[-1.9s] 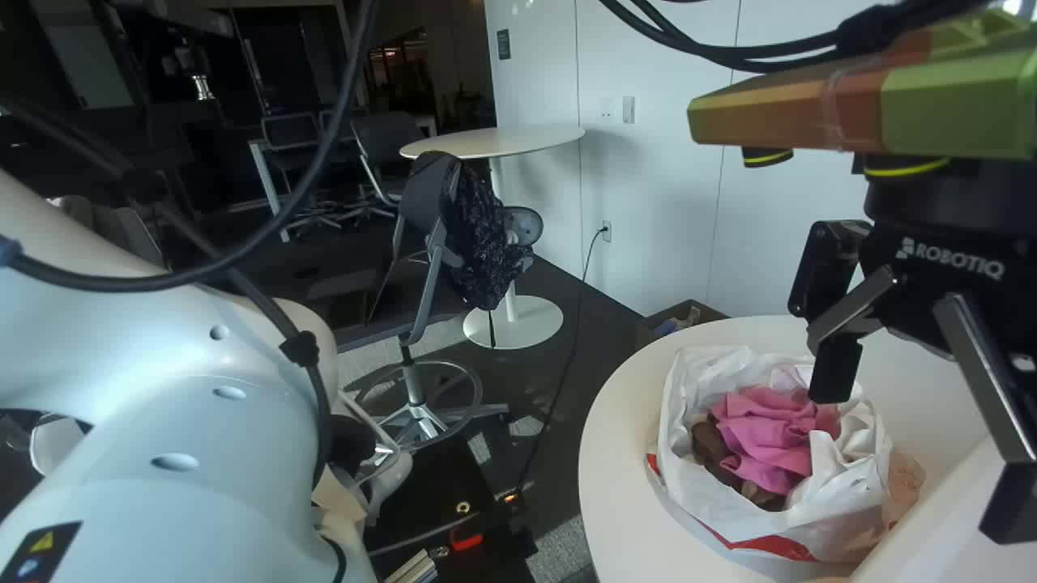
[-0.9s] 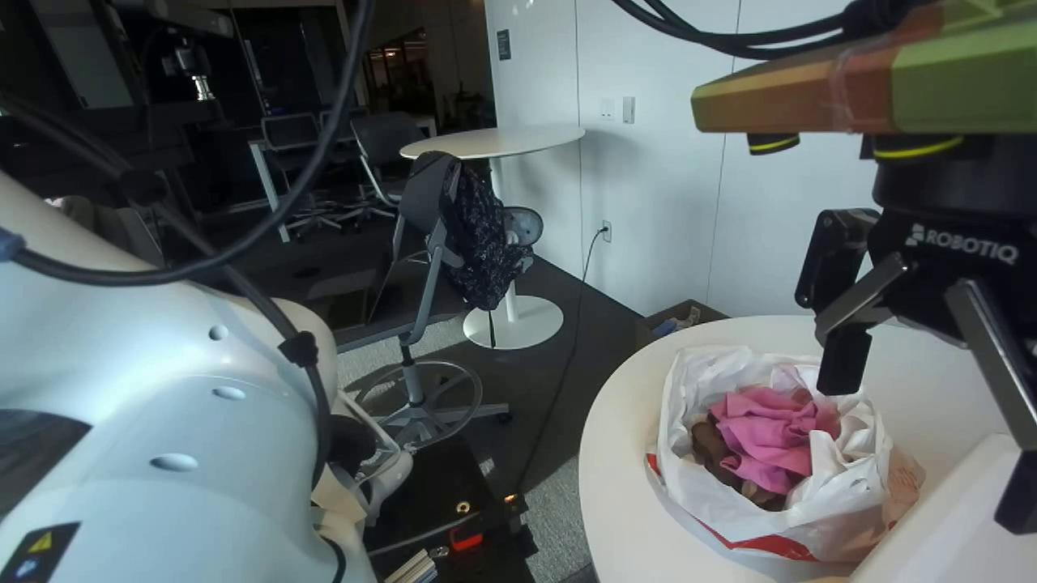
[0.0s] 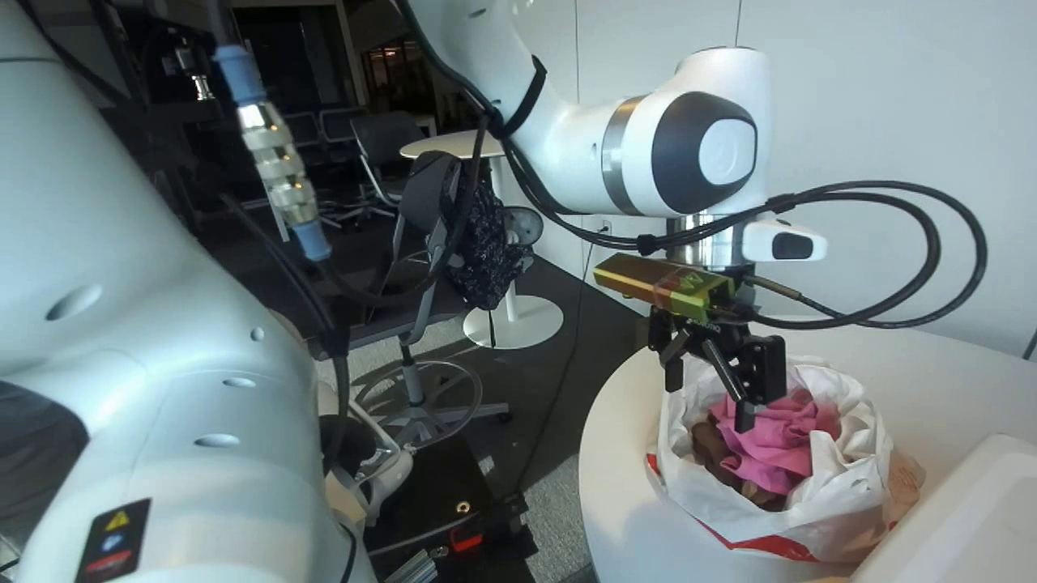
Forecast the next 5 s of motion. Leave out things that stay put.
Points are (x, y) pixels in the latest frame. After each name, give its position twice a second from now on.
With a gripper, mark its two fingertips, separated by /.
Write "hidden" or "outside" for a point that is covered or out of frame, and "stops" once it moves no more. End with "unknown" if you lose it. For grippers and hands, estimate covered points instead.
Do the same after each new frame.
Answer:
pink cloth: (771, 436) (771, 436) (771, 436) (773, 444) (801, 440) (866, 420) (932, 399) hidden hidden (1023, 514) (1016, 521)
gripper: (744, 427)/(677, 392) (750, 427)/(688, 401) (778, 429)/(723, 398) (800, 472)/(753, 436) (779, 465)/(762, 451) (762, 445)/(756, 439) (878, 360)/(870, 352) outside outside outside outside/(949, 405)

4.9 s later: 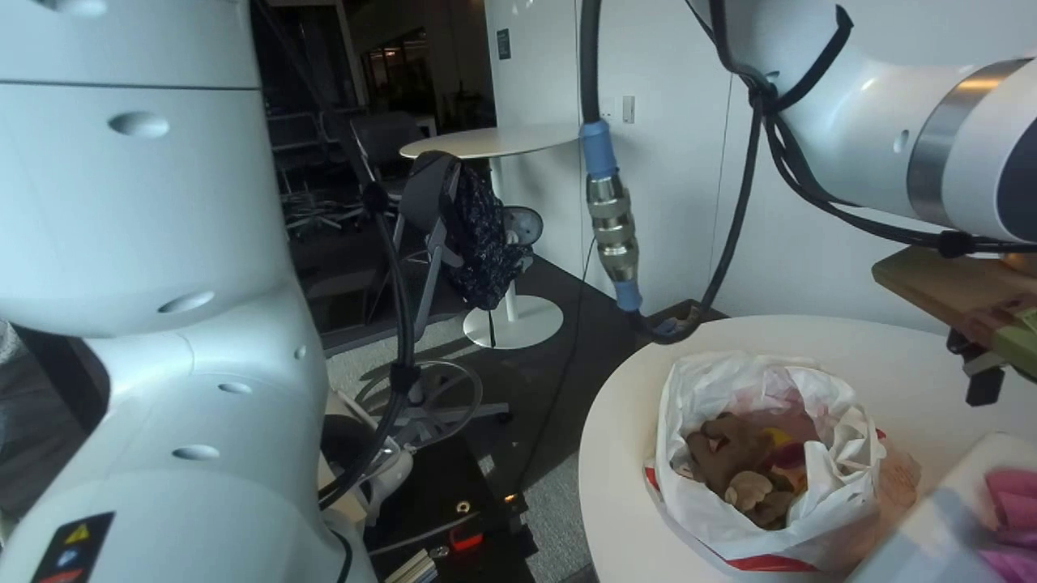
brown plush animal: (745, 465) (745, 465) (745, 465) (745, 468) (745, 477) (746, 485) (776, 444) (874, 386) hidden hidden hidden
gripper: outside/(990, 409) (791, 467)/(727, 419) (709, 441)/(652, 416) (760, 462)/(699, 437) (767, 497)/(718, 471) (753, 505)/(736, 495) (765, 445)/(757, 439) (854, 336)/(844, 328) outside outside outside

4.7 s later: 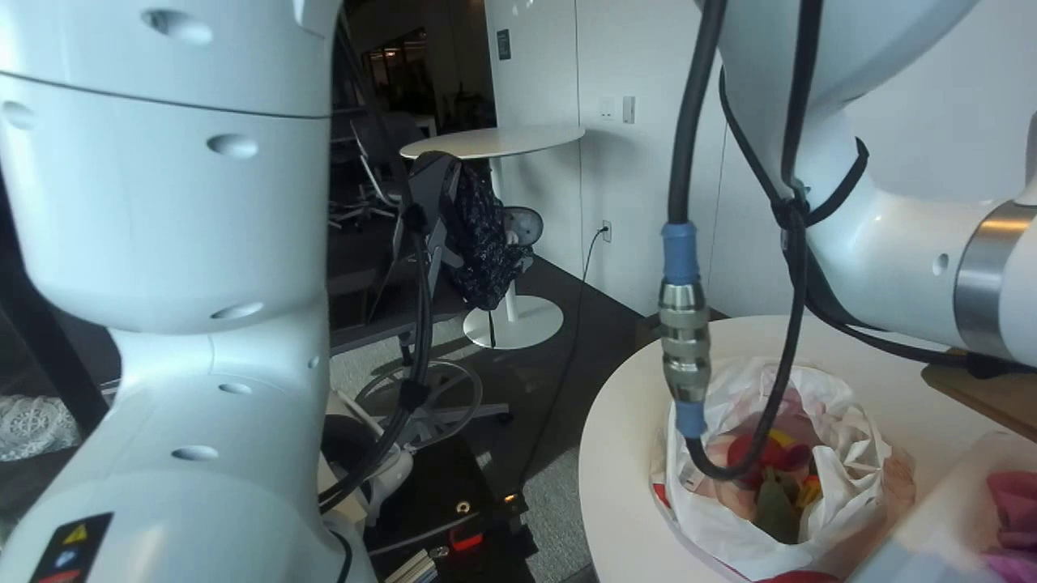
red plush radish with green leaves: (766, 483) (766, 483) (766, 483) (766, 483) (766, 483) (766, 483) (766, 483) (764, 488) (764, 492) (783, 455) (857, 413)
gripper: outside outside outside (960, 478)/(864, 422) (786, 488)/(714, 451) (760, 475)/(694, 448) (789, 498)/(724, 470) (784, 518)/(734, 495) (783, 527)/(768, 521) (779, 478)/(770, 473) (882, 369)/(871, 363)

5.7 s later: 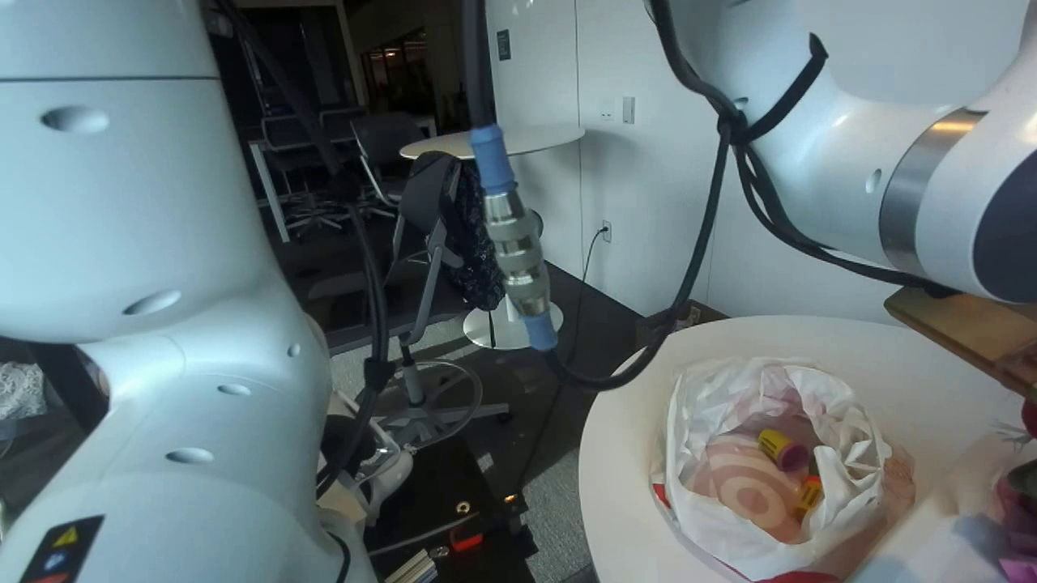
red plush radish with green leaves: (1031, 439) (1018, 551) (1021, 556) (1021, 555) (1010, 536) (997, 518) stops
gripper: outside outside outside outside/(1032, 549) outside/(1017, 483) outside/(966, 475) (854, 460)/(782, 412) (809, 458)/(740, 424) (793, 461)/(728, 427) (784, 481)/(725, 442) (803, 487)/(744, 450)

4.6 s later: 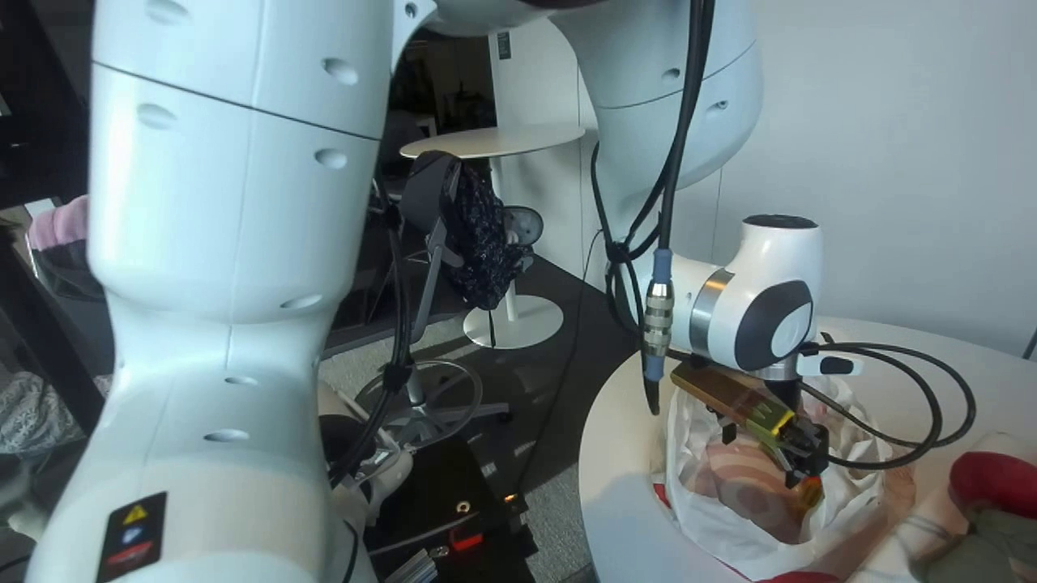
red plush radish with green leaves: (998, 515) (998, 515) (1000, 516) (1002, 516) (1003, 517) (1002, 518) (1001, 518) (1001, 518) (1001, 518) (1000, 538) (979, 551)
orange tub with yellow lid: (809, 492) hidden hidden hidden hidden hidden (736, 458) (867, 464) hidden hidden hidden
gripper: (788, 480)/(729, 441) (806, 491)/(748, 453) (827, 499)/(765, 463) (832, 507)/(768, 473) (823, 506)/(776, 484) (798, 501)/(768, 488) (750, 470)/(722, 455) (888, 478)/(844, 456) outside outside outside/(1009, 516)

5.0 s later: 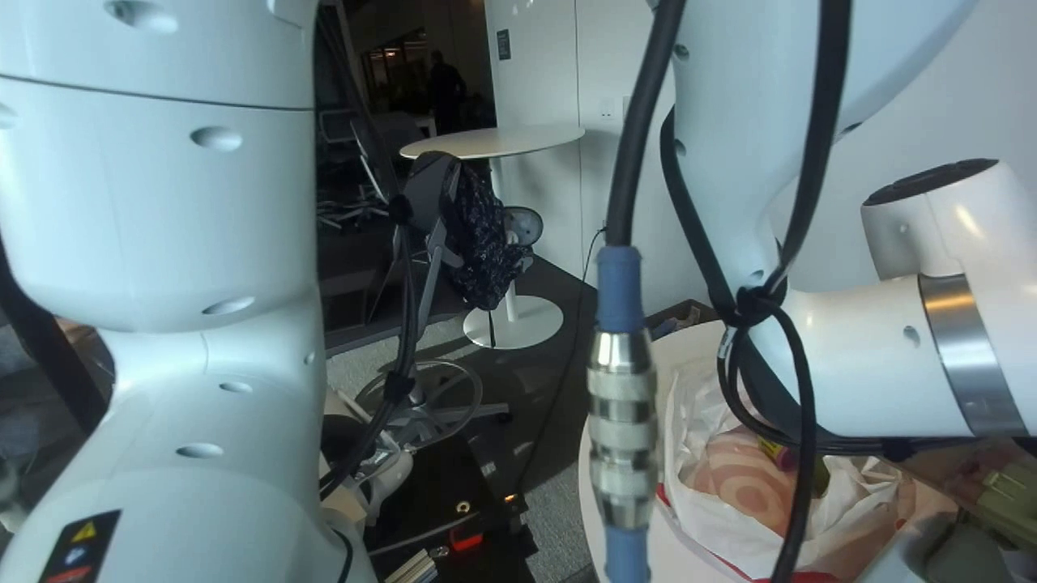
red plush radish with green leaves: (979, 551) (889, 488) (878, 484) (875, 483) (875, 483) (876, 484) (876, 485) (874, 488) (866, 490) stops
purple tub with yellow label: (783, 449) (783, 449) (783, 449) (783, 449) (783, 449) hidden hidden hidden (775, 458) (790, 461) (894, 479)
gripper: outside/(1009, 516) (839, 481)/(762, 440) (765, 444)/(699, 415) (759, 445)/(703, 411) (786, 442)/(733, 406) (790, 469)/(740, 430) (792, 466)/(743, 429) (781, 455)/(750, 434) (785, 465)/(750, 448) (790, 475)/(748, 459) (893, 482)/(833, 458)

